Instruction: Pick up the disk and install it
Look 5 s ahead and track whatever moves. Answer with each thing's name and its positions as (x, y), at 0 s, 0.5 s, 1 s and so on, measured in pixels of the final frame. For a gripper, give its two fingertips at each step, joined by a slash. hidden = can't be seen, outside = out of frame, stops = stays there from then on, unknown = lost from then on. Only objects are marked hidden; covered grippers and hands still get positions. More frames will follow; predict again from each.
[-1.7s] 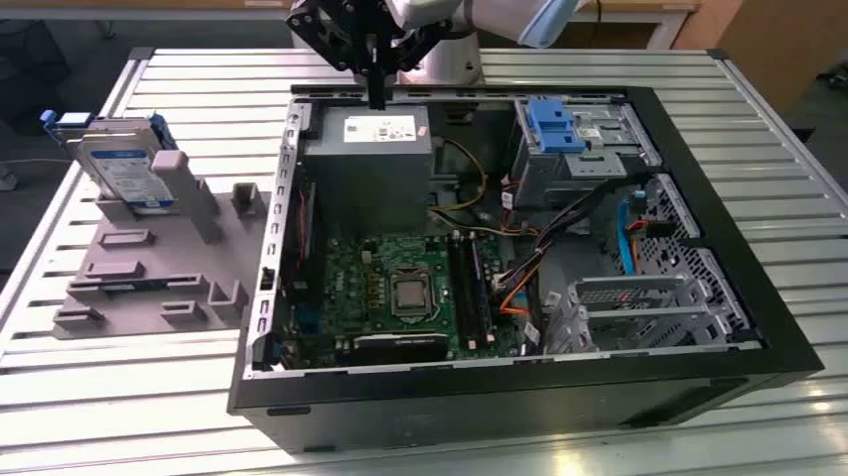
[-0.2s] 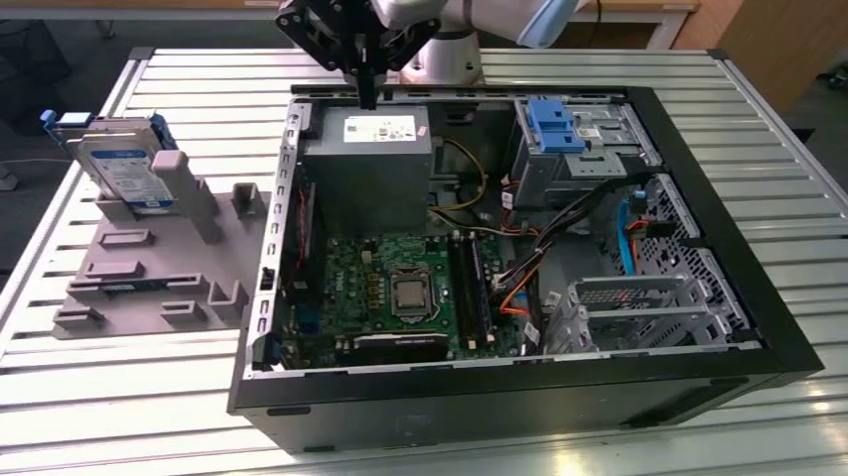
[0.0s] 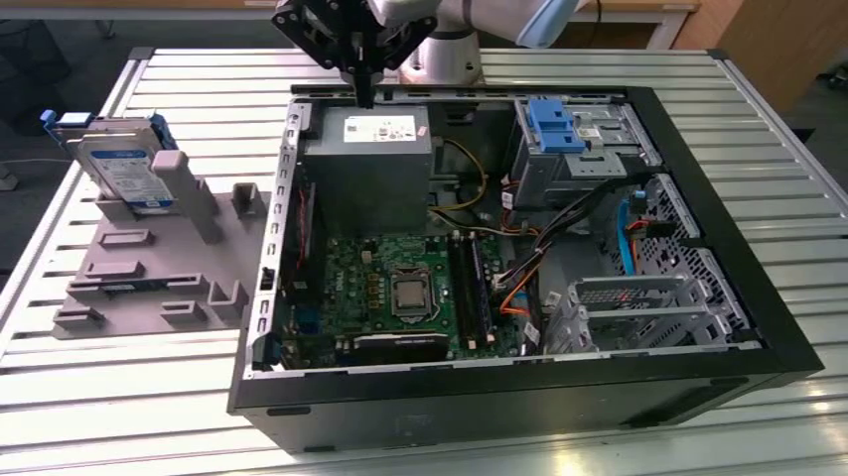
gripper: (371, 104)/(370, 104) (360, 101)/(359, 101) (337, 100)/(337, 100) (320, 94)/(319, 94) (307, 93)/(306, 93) (306, 93)/(306, 93) (300, 92)/(299, 92) (287, 91)/(286, 91) (272, 90)/(271, 90) (255, 88)/(254, 88) (243, 87)/(243, 87)

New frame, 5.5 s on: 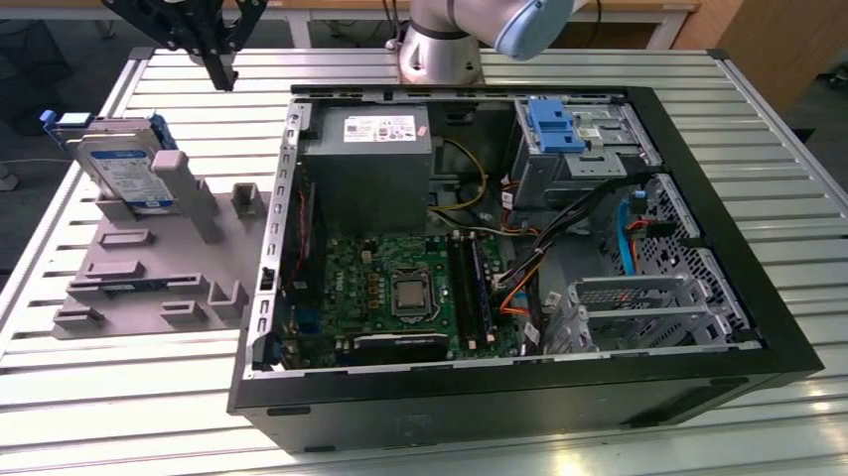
gripper: (235, 87)/(234, 87) (228, 87)/(227, 87) (227, 87)/(226, 87) (225, 87)/(225, 87) (217, 87)/(216, 87) (210, 87)/(210, 87) (210, 87)/(209, 87) (209, 87)/(209, 87) (204, 87)/(203, 87) (191, 87)/(190, 87) (176, 87)/(175, 87)

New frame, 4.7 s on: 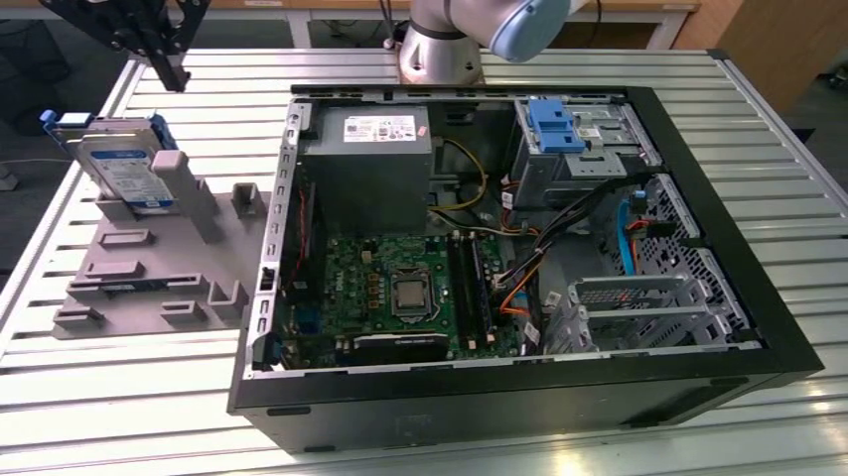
gripper: (184, 87)/(184, 87) (171, 88)/(170, 87) (164, 88)/(163, 88) (163, 88)/(162, 88) (163, 88)/(162, 88) (161, 88)/(161, 88) (158, 88)/(157, 88) (152, 88)/(151, 88) (145, 88)/(144, 88) (134, 88)/(134, 88) (113, 88)/(112, 88)

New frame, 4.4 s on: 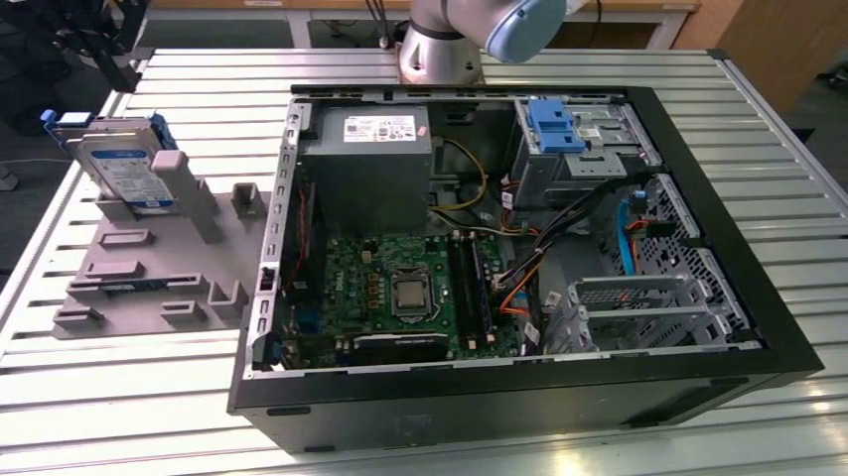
gripper: (137, 88)/(136, 88) (118, 88)/(117, 88) (94, 87)/(93, 87) (72, 85)/(71, 85) (65, 85)/(64, 85) (54, 85)/(53, 85) stops

